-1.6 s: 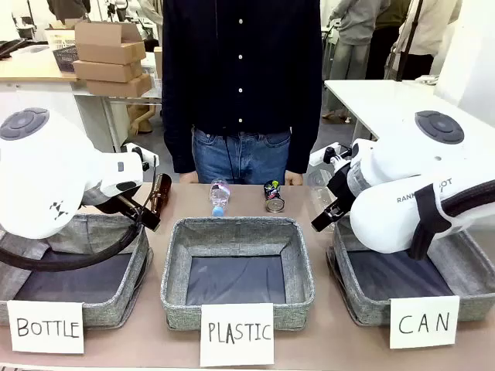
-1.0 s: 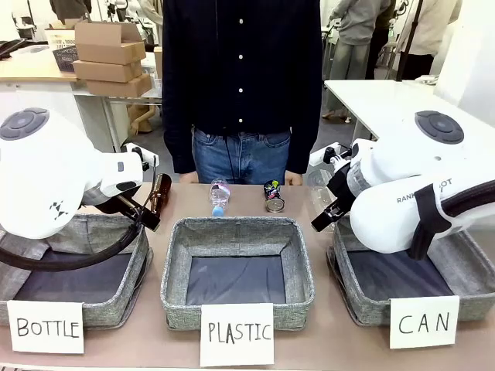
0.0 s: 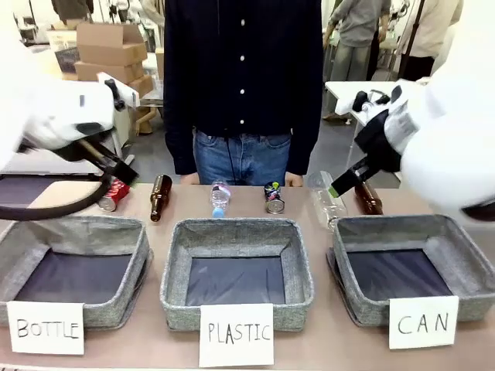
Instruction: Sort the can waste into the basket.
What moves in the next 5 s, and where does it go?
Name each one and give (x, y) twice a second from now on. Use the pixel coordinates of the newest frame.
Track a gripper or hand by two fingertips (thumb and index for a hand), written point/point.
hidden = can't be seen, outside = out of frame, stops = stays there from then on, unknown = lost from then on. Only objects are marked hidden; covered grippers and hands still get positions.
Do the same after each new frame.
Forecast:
brown glass bottle: (159, 196) (159, 196) (159, 196) (161, 194) (165, 192) (169, 189) (150, 190) (125, 192) (100, 210) (76, 272) (80, 272)
hand on the left: (198, 189)/(192, 198) (198, 189)/(192, 197) (197, 188)/(191, 197) (194, 187)/(187, 195) (188, 186)/(175, 193) (181, 184)/(164, 191) (161, 186)/(138, 193) (138, 189)/(108, 196) (113, 208)/(77, 213) (106, 248)/(73, 250) (170, 148)/(165, 158)
robot's left gripper: (133, 182)/(104, 159) (114, 196)/(86, 165) (124, 168)/(103, 160) (58, 99)/(72, 126) (38, 84)/(59, 118) (33, 81)/(55, 114) stops
robot's right gripper: (362, 174)/(333, 191) (392, 178)/(362, 200) (378, 188)/(355, 179) (420, 140)/(441, 86) (428, 140)/(451, 83) (430, 140)/(454, 83) (386, 163)/(374, 122) (341, 171)/(309, 155) (332, 168)/(302, 151) (288, 181)/(261, 170) (289, 198)/(261, 193)

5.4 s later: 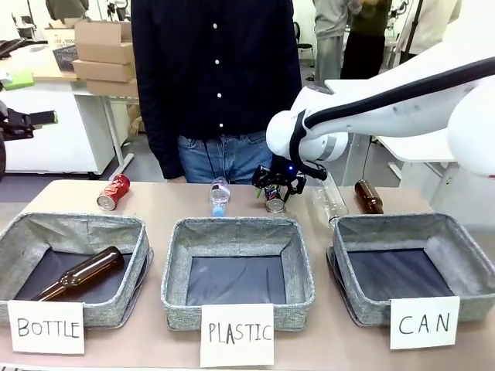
crushed black and green can: (273, 196) (271, 196) (286, 196) (325, 194) (364, 192) (417, 241) (411, 243) (382, 258) (370, 263) stops
small plastic bottle with blue cap: (220, 197) (220, 197) (221, 195) (223, 190) (225, 185) (240, 10) (239, 22) (227, 206) (222, 279) stops
hand on the left: (186, 190)/(180, 199) (182, 189)/(176, 198) (189, 186)/(181, 196) (210, 179)/(197, 192) (231, 172)/(214, 188) (233, 12)/(226, 2) (230, 17)/(224, 2) (234, 191)/(224, 197) (222, 239)/(212, 250) (200, 201)/(192, 210) (186, 188)/(180, 196)
hand on the right: outside outside outside outside (285, 187)/(292, 196) (286, 189)/(292, 197) (288, 189)/(294, 197) (288, 186)/(294, 192) (284, 185)/(290, 191) (276, 185)/(282, 192) (273, 186)/(279, 194)
robot's right gripper: (284, 202)/(256, 196) (271, 204)/(262, 202) (273, 204)/(263, 203) (276, 201)/(266, 199) (364, 199)/(354, 200) (419, 254)/(411, 255) (419, 249)/(401, 250) (417, 237)/(394, 233) (397, 212)/(380, 197) (409, 151)/(427, 105) (402, 164)/(411, 122)

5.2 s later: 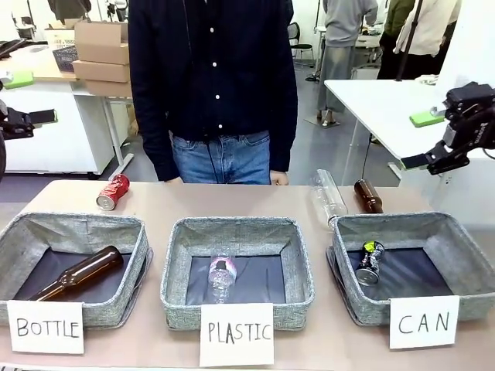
crushed red can: (113, 192) (113, 192) (113, 192) (113, 192) (113, 192) (113, 192) (113, 192) (113, 192) (112, 192) (112, 188) (108, 147)
small plastic bottle with blue cap: (221, 278) (221, 278) (221, 278) (221, 278) (221, 278) (221, 278) (221, 278) (221, 278) (210, 278) (202, 277) (202, 277)
large clear plastic bottle: (327, 199) (327, 199) (327, 199) (325, 200) (287, 143) (251, 38) (239, 99) (235, 231) (247, 271) stops
hand on the left: (183, 189)/(177, 198) (189, 187)/(183, 196) (198, 187)/(192, 196) (201, 187)/(194, 195) (200, 186)/(193, 195) (199, 187)/(193, 195) (197, 186)/(191, 194) (192, 184)/(186, 192) (188, 185)/(181, 193) (185, 187)/(178, 195) (182, 188)/(175, 197)
hand on the right: (273, 187)/(279, 195) (276, 187)/(282, 194) (285, 171)/(291, 179) (298, 163)/(313, 169) (283, 139)/(302, 132) (248, 40)/(264, 30) (236, 89)/(261, 104) (241, 207)/(258, 233) (259, 202)/(268, 217) (274, 181)/(282, 188) (275, 183)/(281, 189)
robot's left gripper: (35, 81)/(56, 114) (35, 81)/(56, 114) (75, 97)/(71, 116) (117, 151)/(94, 143) (122, 155)/(98, 146) (123, 180)/(98, 174) (131, 188)/(106, 183) (129, 194)/(114, 192) (122, 195)/(115, 194) (124, 194)/(113, 192) (126, 157)/(115, 154)

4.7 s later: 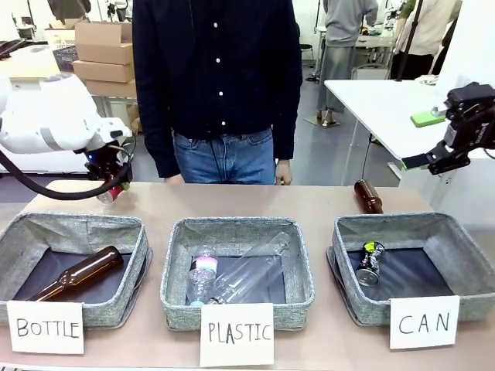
crushed red can: (113, 186) (104, 133) (94, 128) (139, 119) (301, 116) (348, 181) (385, 235) (382, 245) (380, 254) stops
crushed black and green can: (370, 263) (370, 263) (370, 263) (370, 263) (370, 263) (370, 263) (374, 264) (389, 271) (405, 278) stops
brown glass bottle: (370, 199) (370, 199) (370, 199) (370, 199) (356, 184) (287, 109) (233, 44) (240, 26) (247, 8) stops
hand on the left: (183, 188)/(177, 196) (181, 189)/(175, 197) (180, 189)/(174, 197) (194, 189)/(187, 197) (201, 191)/(194, 198) (199, 189)/(193, 197) (197, 188)/(191, 196) (197, 188)/(191, 196) (196, 188)/(190, 196) (196, 188)/(190, 196) (219, 141)/(225, 156)
hand on the right: (278, 184)/(285, 189) (274, 183)/(280, 190) (272, 184)/(279, 191) (293, 184)/(305, 190) (342, 173)/(369, 172) (286, 108)/(295, 114) (242, 51)/(235, 63) (246, 25)/(236, 38) (251, 0)/(237, 14) (251, 0)/(237, 14) (251, 0)/(238, 9)
robot's left gripper: (126, 189)/(114, 187) (124, 129)/(115, 125) (108, 131)/(103, 124) (142, 126)/(137, 119) (336, 112)/(334, 101) (411, 204)/(412, 191) (401, 248)/(401, 235) (405, 251)/(406, 230) (402, 248)/(402, 221) (360, 202)/(357, 184) (224, 133)/(210, 130)
robot's right gripper: (405, 164)/(413, 122) (405, 163)/(414, 121) (405, 163)/(414, 121) (426, 154)/(436, 113) outside outside outside outside outside outside (436, 157)/(448, 118)

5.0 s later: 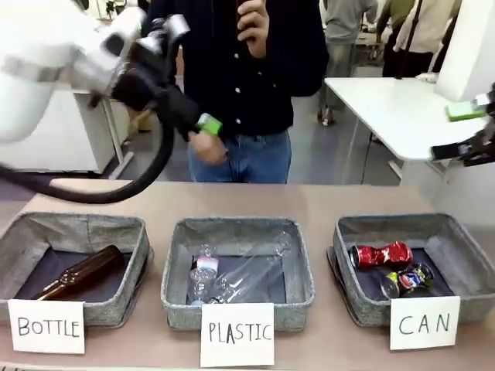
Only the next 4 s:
brown glass bottle: (80, 273) (80, 273) (80, 273) (79, 273) (75, 272) (70, 272) stops
brown glass bottle: (248, 5) (245, 5) (221, 9) (189, 53) (149, 155) (109, 257) (101, 277) stops
hand on the left: (219, 141)/(225, 156) (243, 3)/(256, 8) (222, 6)/(226, 11) (204, 50)/(184, 53) (163, 156)/(136, 157) (122, 261)/(89, 260) (157, 227)/(138, 231) (185, 188)/(179, 196) (180, 192)/(175, 199)
hand on the right: (251, 0)/(238, 9) (255, 0)/(240, 8) (264, 66)/(256, 80) (285, 186)/(291, 194) (282, 183)/(287, 189) (278, 181)/(282, 185) (274, 183)/(279, 189) (272, 186)/(279, 193) (274, 187)/(280, 195)
robot's left gripper: (224, 133)/(210, 130) (108, 139)/(99, 156) (118, 143)/(108, 159) stops
robot's right gripper: (436, 157)/(448, 118) (369, 155)/(379, 113) (365, 162)/(371, 123) stops

